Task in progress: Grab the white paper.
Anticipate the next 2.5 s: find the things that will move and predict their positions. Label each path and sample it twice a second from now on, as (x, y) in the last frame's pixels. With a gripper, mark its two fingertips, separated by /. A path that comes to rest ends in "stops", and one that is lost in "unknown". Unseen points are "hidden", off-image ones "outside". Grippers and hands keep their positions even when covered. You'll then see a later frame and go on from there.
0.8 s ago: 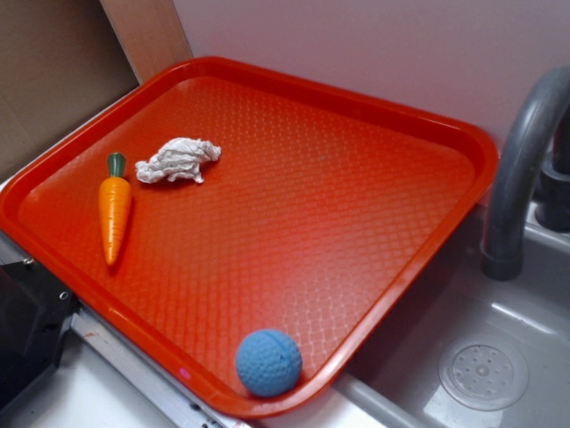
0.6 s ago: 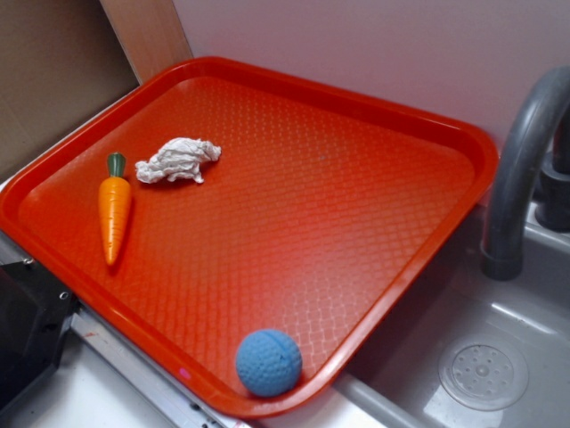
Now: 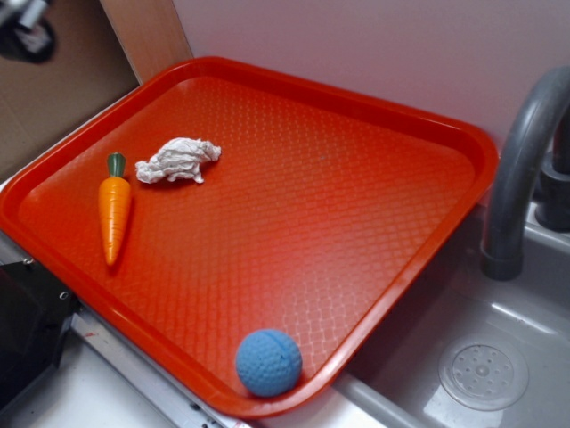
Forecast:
crumpled white paper: (177, 160) (177, 160) (177, 160) (166, 151) (156, 142) (145, 132)
robot's right gripper: (38, 52)/(90, 66) (146, 89)/(189, 109) (193, 133)/(230, 160) (208, 156)/(241, 184) (210, 159)/(238, 182) (187, 133)/(216, 158)

